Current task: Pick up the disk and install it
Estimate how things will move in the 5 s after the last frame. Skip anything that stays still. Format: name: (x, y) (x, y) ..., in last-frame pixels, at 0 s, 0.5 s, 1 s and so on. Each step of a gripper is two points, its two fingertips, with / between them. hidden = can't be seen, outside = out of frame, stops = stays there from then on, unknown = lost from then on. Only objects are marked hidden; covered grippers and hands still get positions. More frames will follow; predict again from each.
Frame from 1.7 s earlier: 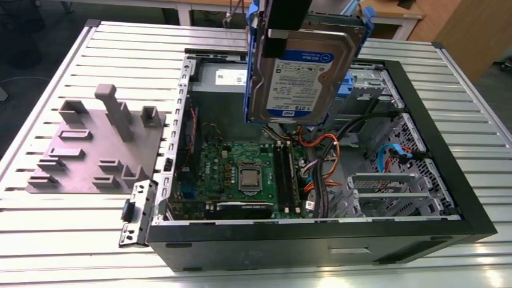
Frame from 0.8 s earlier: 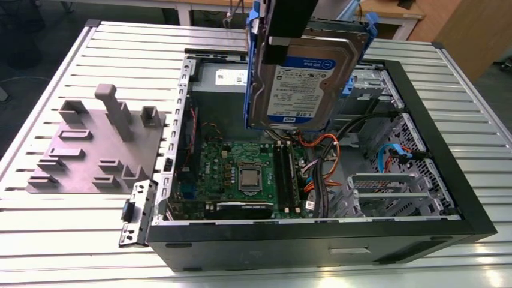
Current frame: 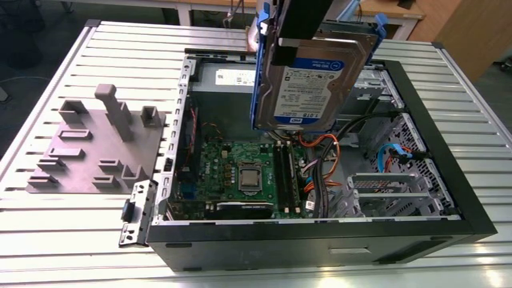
hard disk in blue caddy: (313, 79) (313, 80) (314, 80) (314, 81) (315, 83) (318, 85) (323, 86) (326, 94) (327, 98) stops
gripper: (279, 46)/(281, 63) (281, 46)/(283, 63) (281, 46)/(283, 63) (281, 47)/(283, 63) (281, 50)/(284, 67) (283, 51)/(285, 68) (289, 52)/(292, 69) (291, 59)/(294, 77) (292, 65)/(295, 83) stops

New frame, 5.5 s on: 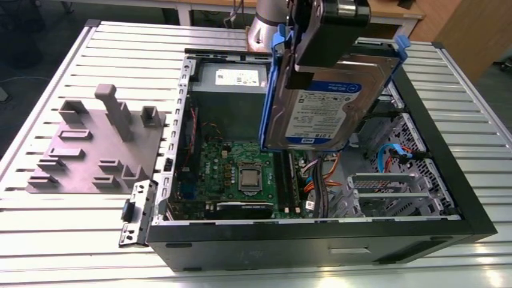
hard disk in blue caddy: (329, 100) (335, 101) (341, 102) (344, 102) (347, 102) (347, 102) (351, 104) (356, 105) (359, 105) (363, 105) (364, 105)
gripper: (293, 66)/(296, 85) (298, 67)/(301, 85) (306, 67)/(310, 86) (311, 67)/(315, 86) (313, 67)/(317, 86) (313, 68)/(317, 86) (313, 70)/(318, 89) (322, 70)/(327, 89) (329, 71)/(334, 89) stops

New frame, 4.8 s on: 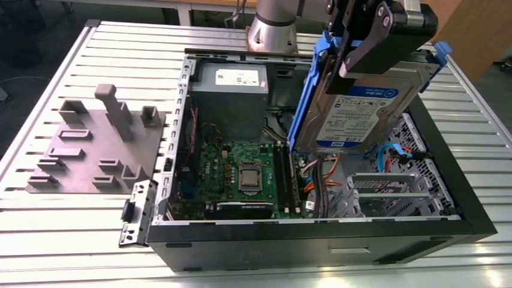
hard disk in blue caddy: (363, 105) (365, 105) (371, 105) (376, 105) (378, 106) (383, 107) (387, 110) (390, 116) (392, 122) (399, 126) (406, 131)
gripper: (330, 71)/(335, 89) (330, 71)/(335, 89) (337, 71)/(343, 90) (343, 71)/(350, 90) (344, 72)/(350, 91) (347, 73)/(354, 92) (357, 74)/(364, 93) (359, 79)/(366, 98) (361, 88)/(368, 108) (368, 94)/(376, 114) (376, 98)/(384, 119)

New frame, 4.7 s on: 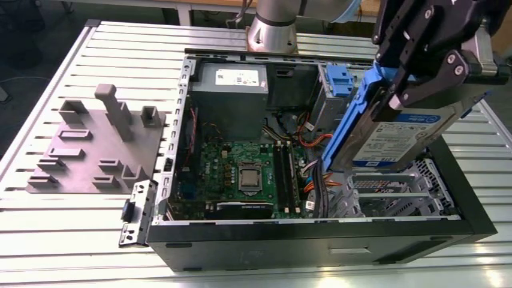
hard disk in blue caddy: (402, 128) (408, 133) (415, 136) (423, 138) (426, 142) (428, 145) (430, 149) (433, 152) stops
gripper: (372, 95)/(380, 115) (378, 101)/(387, 121) (386, 106)/(395, 126) (396, 108)/(405, 128) (398, 111)/(408, 131) (402, 117)/(411, 137) (406, 120)/(415, 140) (408, 124)/(418, 144) (410, 125)/(419, 145) stops

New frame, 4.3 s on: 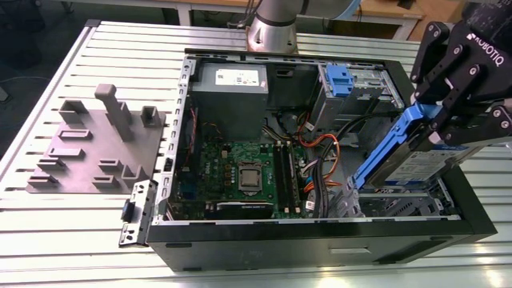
hard disk in blue caddy: (434, 154) (432, 155) (430, 156) (428, 157) (426, 158) (426, 158) (409, 172) (379, 195) stops
gripper: (409, 125)/(419, 145) (408, 127)/(417, 147) (406, 129)/(415, 149) (404, 132)/(413, 152) (403, 132)/(412, 152) (403, 132)/(412, 152) (403, 132)/(413, 152) (402, 130)/(414, 155) (398, 135)/(409, 159) (395, 142)/(403, 161) (394, 153)/(397, 159)

